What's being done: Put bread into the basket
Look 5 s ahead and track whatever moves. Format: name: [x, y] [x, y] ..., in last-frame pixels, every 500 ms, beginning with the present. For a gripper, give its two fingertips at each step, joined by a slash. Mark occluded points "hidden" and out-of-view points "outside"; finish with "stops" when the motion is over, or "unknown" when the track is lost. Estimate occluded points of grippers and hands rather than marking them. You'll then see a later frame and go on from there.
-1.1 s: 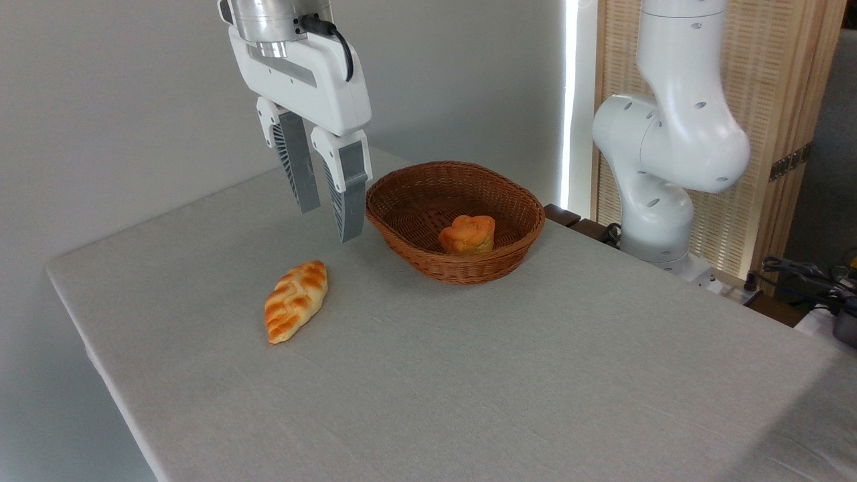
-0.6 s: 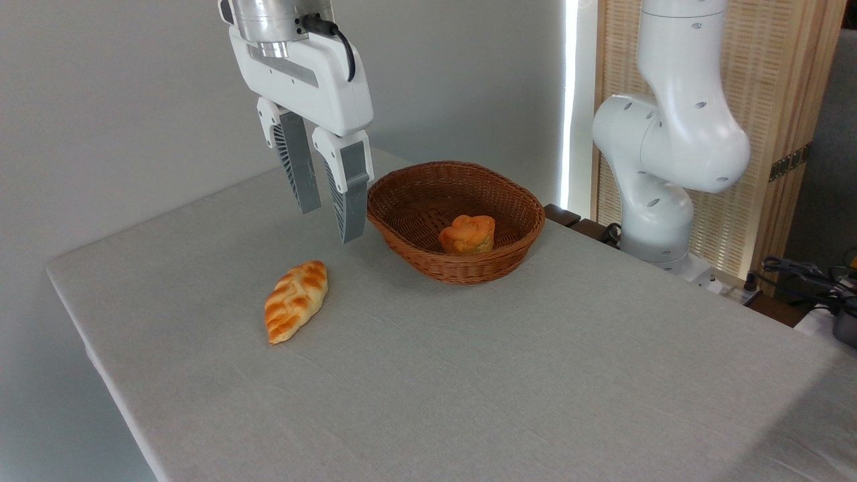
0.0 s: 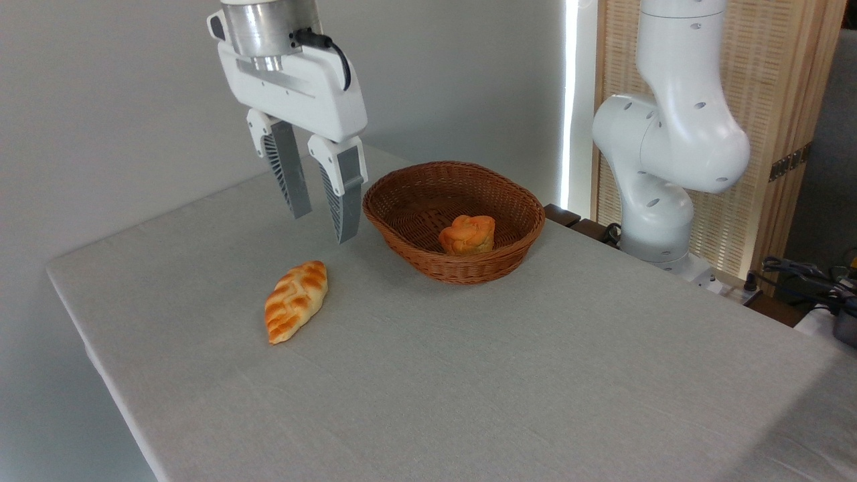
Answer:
long golden bread loaf: [296, 300] [296, 300] [296, 300] [296, 300] [295, 298] [299, 281] [347, 204] [397, 174] [430, 186] [429, 188] [433, 205]
robot gripper: [303, 216]/[348, 240] [258, 264]/[309, 281] [266, 281]/[315, 295] [273, 294]/[319, 306] [277, 289]/[314, 300] [286, 271]/[316, 283] [342, 196]/[359, 206] [396, 168]/[405, 176] [430, 185]/[435, 191] [429, 187]/[434, 194] [411, 176]/[418, 189]

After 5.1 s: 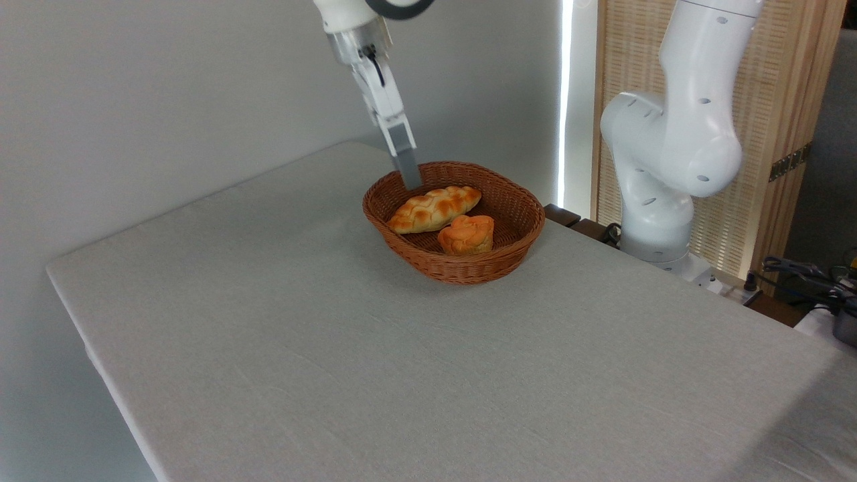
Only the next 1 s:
robot gripper: [407, 173]/[414, 187] [316, 158]/[345, 181] [311, 189]/[352, 217]

